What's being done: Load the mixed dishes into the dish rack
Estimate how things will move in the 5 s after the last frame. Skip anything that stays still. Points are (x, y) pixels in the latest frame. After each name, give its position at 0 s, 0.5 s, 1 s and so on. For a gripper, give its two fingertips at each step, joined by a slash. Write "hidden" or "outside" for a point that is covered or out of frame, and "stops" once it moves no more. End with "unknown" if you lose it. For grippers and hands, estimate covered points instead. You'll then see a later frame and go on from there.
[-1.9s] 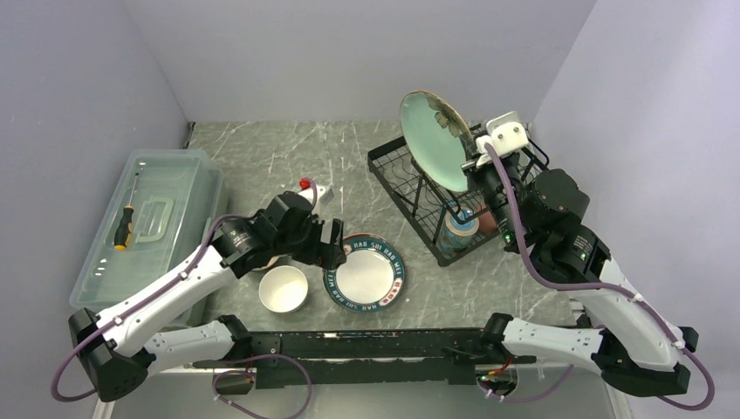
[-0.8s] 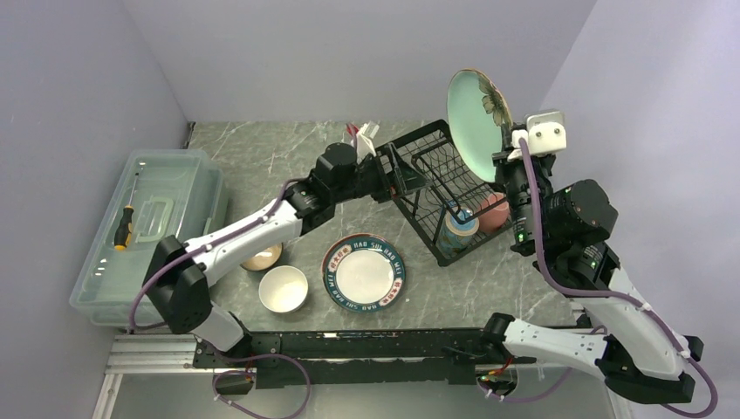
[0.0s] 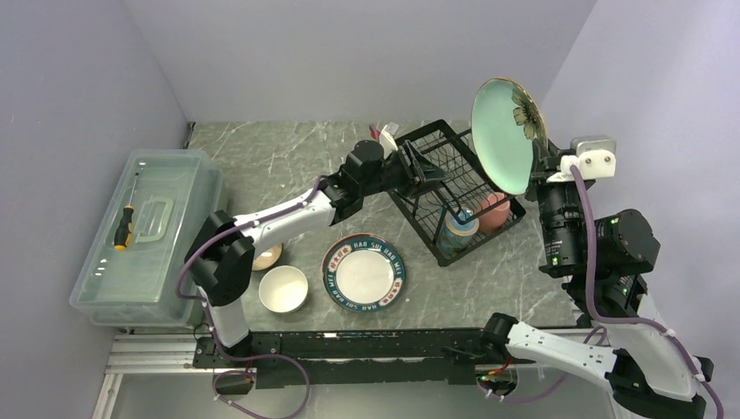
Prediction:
mint green flower plate: (508, 135) (511, 138) (497, 135) (484, 133) (470, 131) (473, 126) (477, 122) stops
black wire dish rack: (449, 191) (449, 191) (443, 190) (437, 189) (431, 188) stops
blue mug: (459, 228) (459, 228) (447, 226) (434, 223) (421, 221) (418, 221) stops
pink cup: (494, 212) (494, 212) (482, 213) (471, 214) (459, 215) stops
robot's left gripper: (442, 184)/(450, 175) (445, 185)/(449, 181) (442, 182)/(442, 182) (415, 175)/(415, 175) (399, 173)/(399, 173) (387, 175)/(390, 171) (379, 181)/(386, 172) (355, 194)/(371, 189) (328, 222)/(351, 225) (318, 232)/(342, 238) (316, 233)/(341, 239)
robot's right gripper: (538, 136)/(539, 136) (540, 140)/(542, 140) (538, 140)/(540, 140) (521, 138)/(523, 138) (498, 133)/(499, 133) (493, 126)/(494, 126) (496, 114)/(498, 113) (497, 107)/(498, 106) stops

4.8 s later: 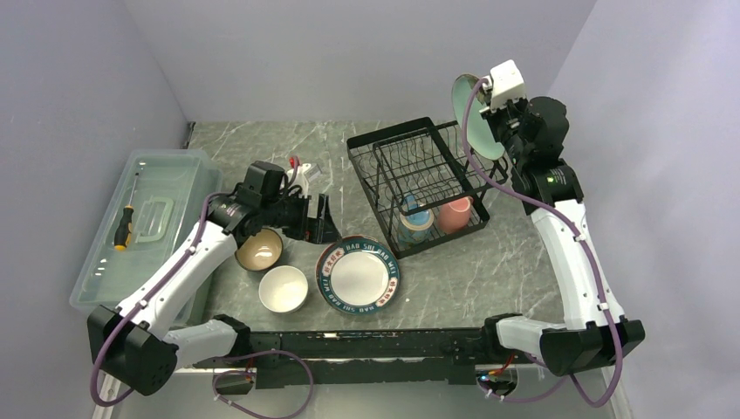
mint green flower plate: (480, 117) (477, 123) (476, 127) (476, 120) (476, 121) (477, 132) (478, 135) stops
robot's right gripper: (497, 103)/(498, 103) (494, 108)/(495, 107) (493, 115)/(494, 114) (494, 109)/(495, 108) (494, 105)/(495, 104) (494, 120)/(495, 120) (495, 125)/(496, 124) (495, 129)/(496, 129) (495, 131)/(496, 131) (483, 134)/(492, 131) (467, 135)/(497, 126)

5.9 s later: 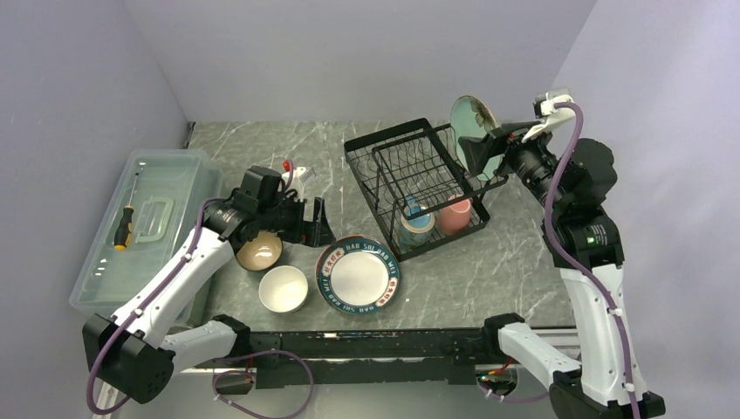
white plate with lettered teal rim: (358, 277) (358, 277) (358, 277) (358, 277) (358, 277) (358, 277) (363, 278) (370, 282) (375, 287) (381, 290) (382, 288)
robot's left gripper: (309, 234)/(335, 240) (308, 235)/(335, 241) (305, 250)/(333, 248) (311, 261)/(335, 256) (319, 263)/(338, 258) (320, 264)/(337, 260) (325, 268)/(334, 266) (332, 272)/(335, 271) (338, 274)/(339, 274) (345, 279)/(346, 279) (346, 279)/(346, 279)
robot's right gripper: (461, 137)/(500, 125) (448, 189)/(477, 180) (439, 229)/(454, 230) (416, 265)/(428, 267) (396, 269)/(409, 270) (396, 269)/(409, 270) (396, 270)/(409, 271) (400, 272)/(416, 274) (401, 285)/(417, 288) (399, 286)/(408, 289) (405, 284)/(405, 284)

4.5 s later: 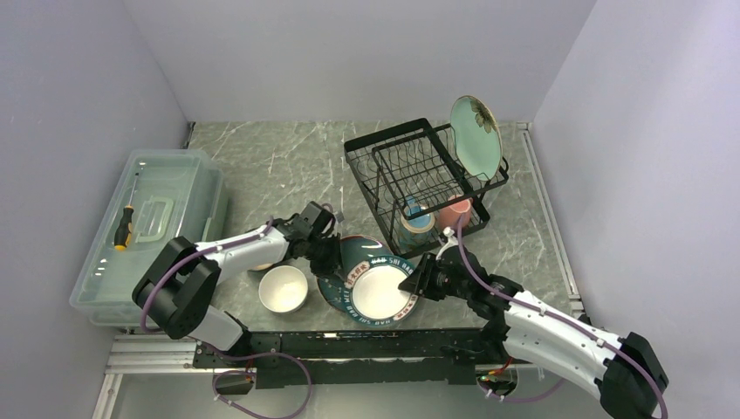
white plate with lettered teal rim: (382, 291) (382, 289) (387, 292) (393, 284) (395, 266) (417, 187) (437, 145) (447, 128) (459, 120) (454, 128) (451, 130)
robot's left gripper: (345, 279)/(346, 279) (345, 278)/(347, 278) (339, 271)/(356, 270) (323, 250)/(349, 251) (304, 238)/(336, 243) (298, 238)/(330, 245) (295, 242)/(327, 251) (290, 243)/(323, 252) stops
robot's right gripper: (400, 286)/(407, 288) (405, 284)/(406, 284) (412, 284)/(412, 284) (417, 272)/(418, 272) (421, 250)/(422, 250) (448, 173)/(449, 172) (465, 134)/(466, 134) (471, 115)/(472, 114) (481, 109)/(482, 109) (472, 116)/(473, 116) (470, 119)/(471, 118)

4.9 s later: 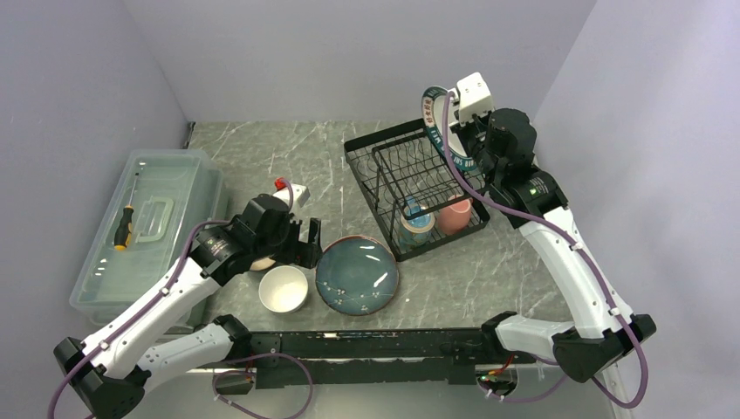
white plate with lettered teal rim: (451, 130) (451, 135) (451, 138) (451, 138) (451, 138) (450, 143) stops
robot's right gripper: (470, 119)/(471, 118) (469, 123)/(470, 123) (470, 127)/(470, 127) (469, 127)/(470, 127) (468, 128)/(469, 128) (468, 138)/(469, 138) (470, 143)/(471, 143) (469, 145)/(470, 145) (459, 157)/(474, 152) (464, 150)/(494, 144) (461, 184)/(490, 180)

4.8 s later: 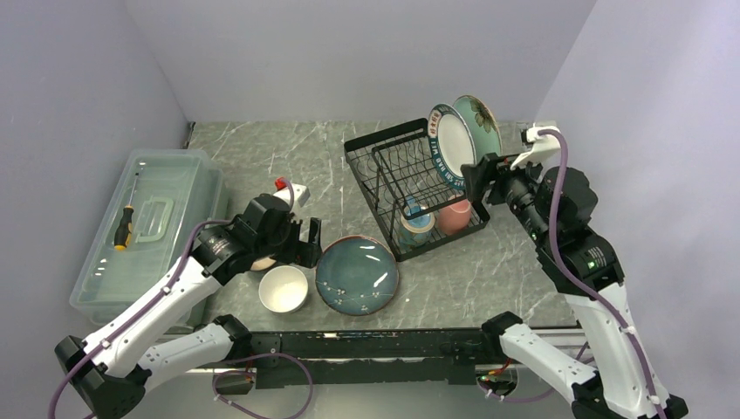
dark teal plate: (357, 277) (357, 277) (357, 277) (357, 277) (357, 277) (359, 276) (362, 278) (367, 284) (371, 289) stops
robot's left gripper: (288, 244)/(321, 253) (300, 253)/(330, 258) (311, 260)/(329, 261) (314, 258)/(328, 258) (316, 259)/(323, 259) (321, 262)/(323, 261) (324, 262)/(325, 262) (333, 268)/(335, 268) (338, 271)/(340, 271) stops
robot's right gripper: (464, 165)/(495, 160) (449, 228)/(471, 225) (426, 260)/(442, 262) (415, 266)/(427, 269) (402, 275)/(414, 275) (399, 274)/(412, 274) (402, 274)/(417, 275) (401, 280)/(417, 283) (393, 283)/(408, 288) (391, 287)/(401, 292) (398, 290)/(398, 291)

